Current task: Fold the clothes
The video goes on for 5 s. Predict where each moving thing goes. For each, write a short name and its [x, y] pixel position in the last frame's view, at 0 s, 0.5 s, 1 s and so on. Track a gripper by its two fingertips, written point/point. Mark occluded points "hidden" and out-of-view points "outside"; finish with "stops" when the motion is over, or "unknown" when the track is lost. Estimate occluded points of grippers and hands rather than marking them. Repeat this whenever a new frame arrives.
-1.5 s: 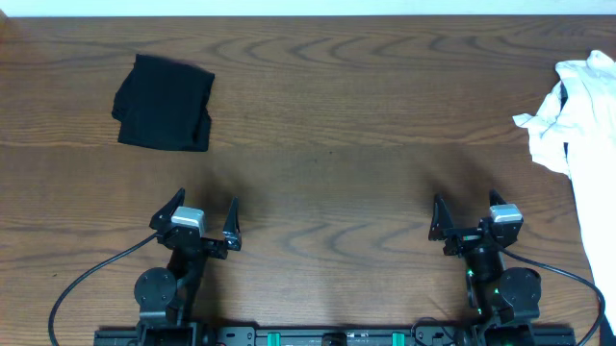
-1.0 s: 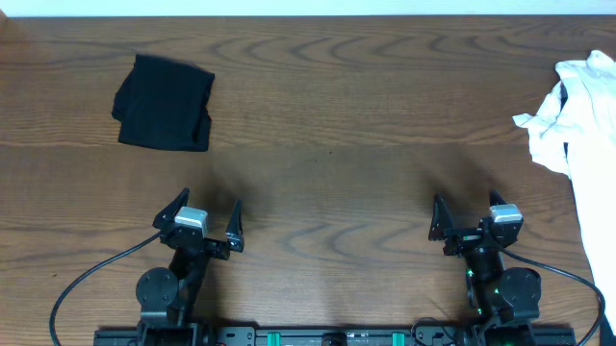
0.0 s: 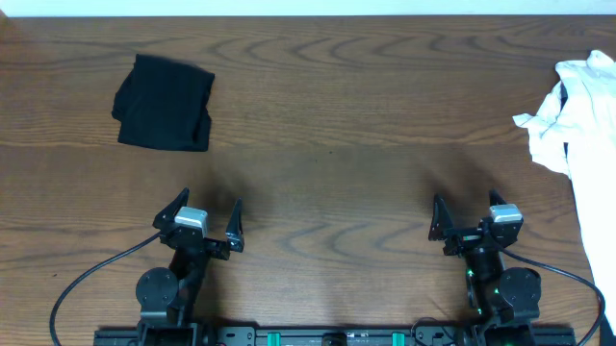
robot's right gripper: [437, 195]/[487, 191] [437, 195]/[487, 191] [437, 195]/[487, 191] [439, 194]/[489, 191] [462, 184]/[513, 187] [511, 114]/[574, 130] [582, 76]/outside outside [580, 130]/[610, 140] [569, 124]/[589, 127] [573, 124]/[586, 126]

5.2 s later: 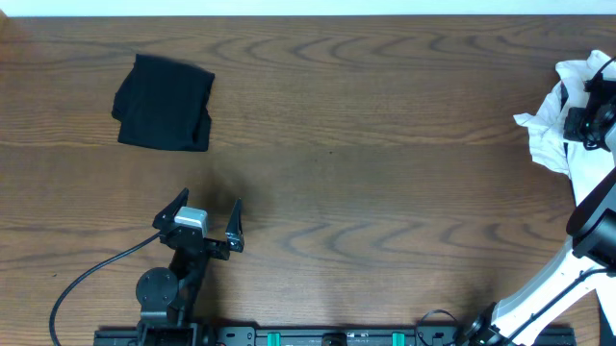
white T-shirt with robot print: [595, 146] [595, 146] [596, 147] [598, 149] [591, 152] [511, 155] [425, 158] [383, 161] [379, 165] stops
robot's right gripper: [573, 124]/[586, 126] [576, 124]/[588, 127] [577, 130]/[581, 131] outside [531, 61]/[531, 61] [323, 92]/[323, 92] [248, 175]/[248, 175] [247, 187]/[247, 187] [234, 205]/[247, 189] [289, 168]/[318, 147] [358, 144]/[402, 129]

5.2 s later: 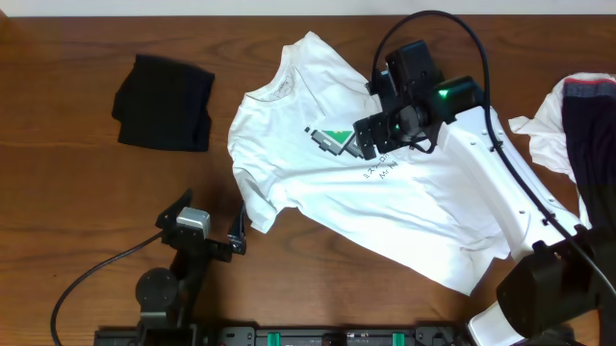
robot's left gripper: [194, 192]/[243, 203] [195, 188]/[242, 192] [232, 175]/[270, 169] [232, 196]/[274, 185] [229, 203]/[267, 194] [217, 206]/[238, 199] [192, 214]/[214, 207] [206, 210]/[216, 207] [222, 225]/[229, 222] [227, 215]/[234, 212] [230, 223]/[237, 220]

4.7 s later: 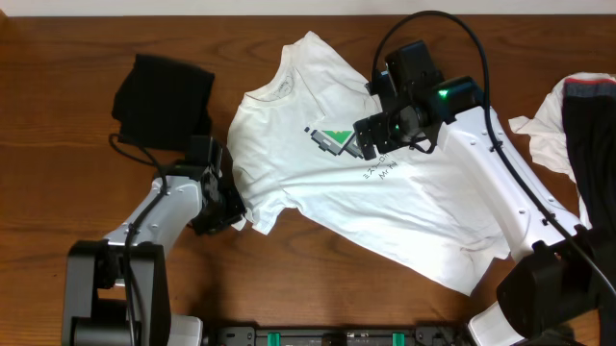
white T-shirt with robot print: [375, 167] [374, 168] [372, 168] [372, 168] [372, 168] [371, 168] [365, 170] [357, 172] stops
robot's left gripper: [230, 221]/[237, 218] [218, 230]/[225, 227] [185, 229]/[198, 226] [188, 207]/[203, 202] [219, 210]/[220, 209] [222, 216]/[223, 215] [206, 208]/[207, 208] [202, 218]/[203, 218] [203, 228]/[204, 228] [202, 183]/[203, 183] [229, 160]/[230, 159]

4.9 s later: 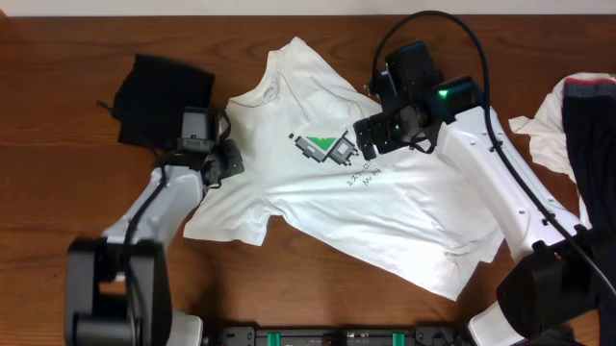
white T-shirt with robot print: [356, 173] [354, 176] [352, 180] [351, 183] stops
robot's left gripper: [226, 159]/[227, 158] [231, 165]/[231, 165] [228, 188]/[228, 187] [224, 191]/[225, 191] [232, 170]/[233, 170] [257, 183]/[266, 182] [236, 193]/[280, 187] stops
robot's right gripper: [359, 144]/[403, 129] [359, 144]/[403, 129] [359, 144]/[403, 129] [359, 144]/[403, 129] [379, 155]/[426, 144] [446, 182]/[463, 183] [434, 212]/[458, 213] [431, 226]/[450, 225] [444, 231]/[444, 231] [443, 212]/[447, 212] [429, 219]/[444, 217]

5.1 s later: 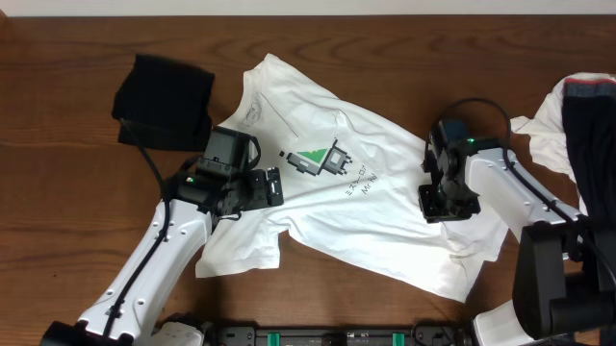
white T-shirt with robot print: [350, 185] [350, 185] [350, 185] [351, 185] [352, 185] [357, 182] [365, 176] [378, 169] stops
robot's right gripper: [428, 220]/[443, 218] [437, 232]/[444, 232] [444, 230]/[444, 230] [452, 207]/[452, 207] [473, 181]/[473, 181] [493, 135]/[493, 135] [490, 105]/[490, 105] [499, 93]/[508, 93] [485, 86]/[532, 89] [526, 127]/[554, 140] [498, 166]/[521, 178]

